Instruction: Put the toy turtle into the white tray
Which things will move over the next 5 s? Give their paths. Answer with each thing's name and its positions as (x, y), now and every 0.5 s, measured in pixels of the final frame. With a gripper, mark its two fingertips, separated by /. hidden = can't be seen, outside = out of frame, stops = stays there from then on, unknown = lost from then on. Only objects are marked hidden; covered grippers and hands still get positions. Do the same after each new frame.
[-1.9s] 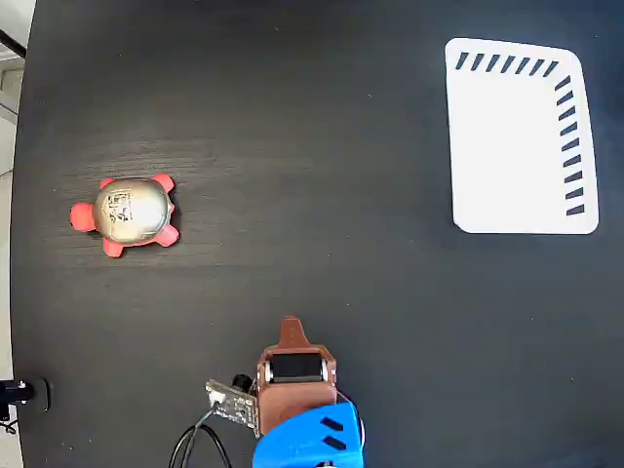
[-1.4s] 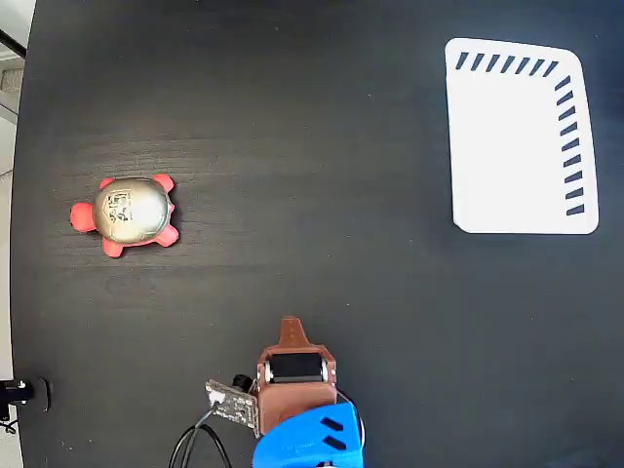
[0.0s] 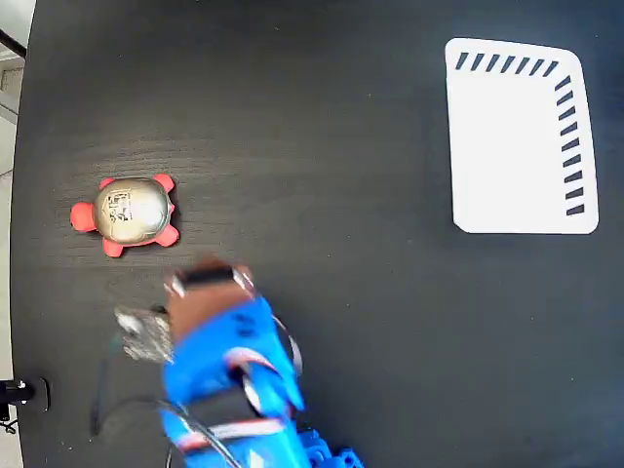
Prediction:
red toy turtle with gold shell: (128, 214) (128, 214) (128, 214) (128, 214) (128, 214) (128, 214) (129, 217) (136, 221) (168, 203) (316, 172) (455, 149)
brown gripper on blue arm: (207, 256)/(209, 263) (152, 216)/(160, 241) (130, 184)/(149, 248) (126, 172)/(150, 257) (122, 170)/(146, 257) (124, 167)/(143, 254) (126, 178)/(142, 246) (134, 183)/(148, 249) (170, 161)/(179, 234) (328, 132)/(320, 205) (480, 122)/(451, 180)

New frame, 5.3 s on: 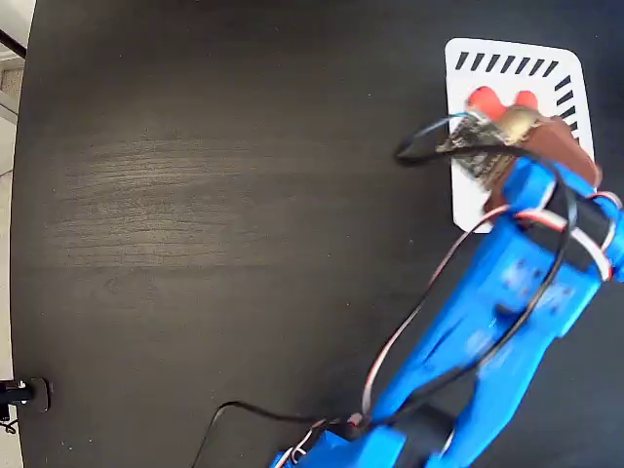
red toy turtle with gold shell: (517, 139) (518, 137) (520, 135) (515, 158) (512, 172) stops
brown gripper on blue arm: (548, 121)/(507, 168) (550, 117)/(509, 163) (553, 114)/(511, 159) (559, 107)/(502, 169) (521, 107)/(465, 171) (418, 118)/(385, 159) (314, 130)/(305, 147) (279, 187)/(279, 194) (290, 274)/(290, 281) (292, 306)/(292, 313) (290, 316)/(290, 322)

